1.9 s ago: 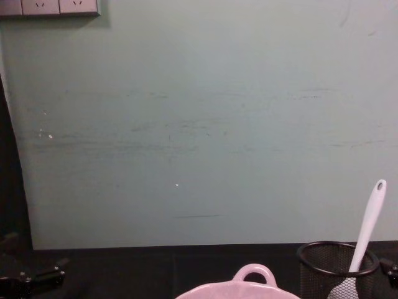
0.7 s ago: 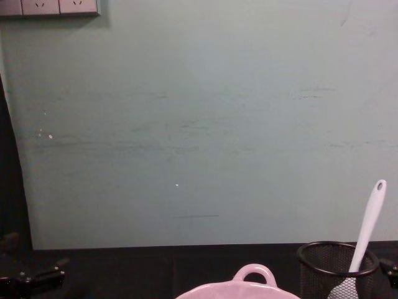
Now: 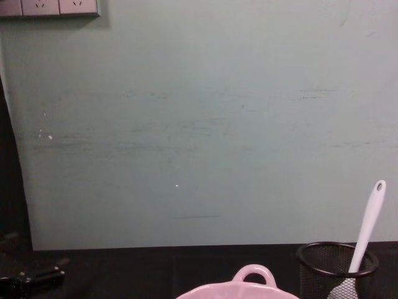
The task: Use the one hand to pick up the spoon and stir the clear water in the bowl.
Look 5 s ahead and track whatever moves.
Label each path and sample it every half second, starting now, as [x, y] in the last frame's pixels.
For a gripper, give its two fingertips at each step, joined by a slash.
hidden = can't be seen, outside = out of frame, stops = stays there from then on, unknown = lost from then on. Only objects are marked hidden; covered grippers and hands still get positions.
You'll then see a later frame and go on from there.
white silicone spatula: [358, 257] [358, 257] [358, 257] [358, 257] [358, 257] [358, 252] [359, 232] [360, 213] [353, 181] [315, 145] [264, 142]
robot's right gripper: outside [393, 207]/outside [364, 193]/[395, 220] [350, 196]/[383, 218] [352, 196]/[380, 215] [360, 201]/[374, 211] [367, 205]/[371, 208] [366, 178]/[371, 180] [351, 121]/[355, 122] [306, 83]/[311, 83] [248, 82]/[252, 82]

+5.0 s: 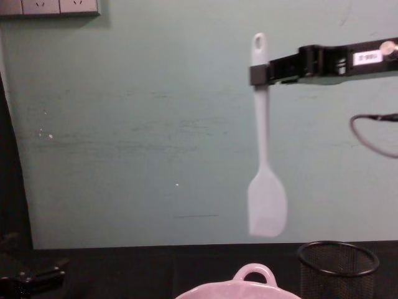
white silicone spatula: [265, 140] [245, 181] [225, 222] [221, 245] [220, 247] [227, 245] [235, 242] [243, 239] [207, 260] [200, 251] [223, 244]
robot's right gripper: [255, 77]/[259, 78] [222, 127]/[225, 126] [216, 166]/[219, 164] [213, 194]/[216, 191] [213, 192]/[216, 189] [196, 214]/[199, 211] [190, 192]/[193, 188] [231, 186]/[234, 183] [208, 207]/[211, 203] [179, 191]/[183, 189] [224, 181]/[228, 178]

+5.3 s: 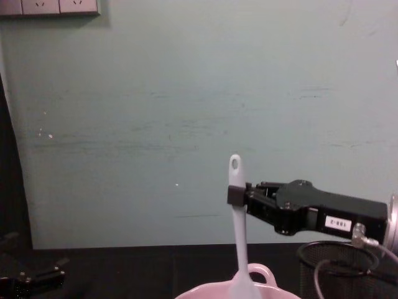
white silicone spatula: [242, 249] [192, 270] [222, 247] [214, 258] [190, 273] [224, 254] [245, 254] [207, 266] [222, 263] [237, 261] [223, 268]
robot's right gripper: [232, 192]/[236, 189] [180, 209]/[184, 205] [207, 194]/[211, 190] [229, 210]/[233, 207] [177, 214]/[181, 210] [216, 194]/[220, 191] [237, 198]/[241, 195] [187, 206]/[191, 203] [216, 186]/[220, 183] [248, 194]/[252, 191] [212, 213]/[216, 209]

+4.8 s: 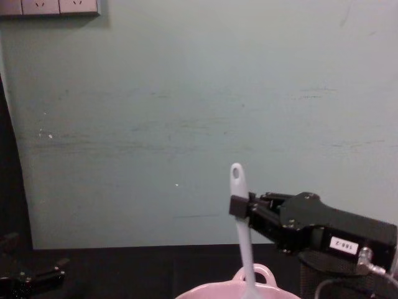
white silicone spatula: [246, 260] [201, 270] [210, 253] [249, 243] [248, 266] [199, 276] [200, 257] [234, 248] [253, 259] [235, 254] [217, 249]
robot's right gripper: [233, 204]/[237, 201] [183, 214]/[187, 210] [191, 195]/[195, 192] [236, 190]/[240, 187] [235, 208]/[238, 205] [186, 217]/[190, 213] [185, 198]/[189, 195] [224, 192]/[228, 189] [240, 203]/[244, 200] [188, 215]/[192, 212] [181, 199]/[185, 196]

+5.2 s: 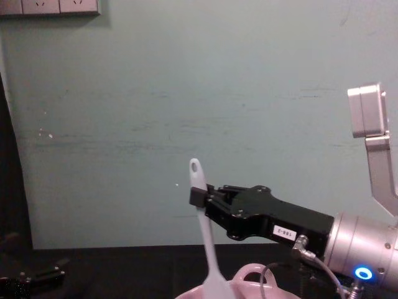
white silicone spatula: [210, 247] [218, 254] [217, 260] [195, 257] [233, 239] [256, 198] [310, 152] [344, 165] [365, 193] [362, 221] [358, 239]
robot's right gripper: [194, 194]/[198, 191] [232, 196]/[236, 193] [202, 203]/[206, 199] [177, 199]/[181, 196] [220, 191]/[225, 188] [248, 140]/[252, 140] [317, 84]/[321, 87] [372, 102]/[375, 106] [390, 139]/[393, 143] [384, 170]/[387, 175] [378, 189]/[381, 194]

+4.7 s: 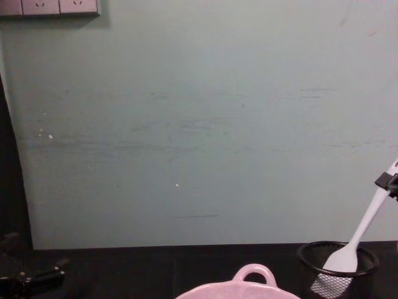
white silicone spatula: [361, 230] [357, 245] [357, 250] [353, 247] [349, 247] [345, 249] [345, 252] [345, 254] [346, 256] stops
robot's right gripper: [382, 179]/[386, 184] [375, 195]/[378, 200] [372, 202]/[376, 206] [369, 200]/[374, 203] [359, 194]/[363, 198] [350, 201]/[355, 203] [351, 204]/[355, 207] [350, 204]/[355, 207] [341, 199]/[359, 209] [333, 195]/[368, 214] [348, 201]/[389, 217]

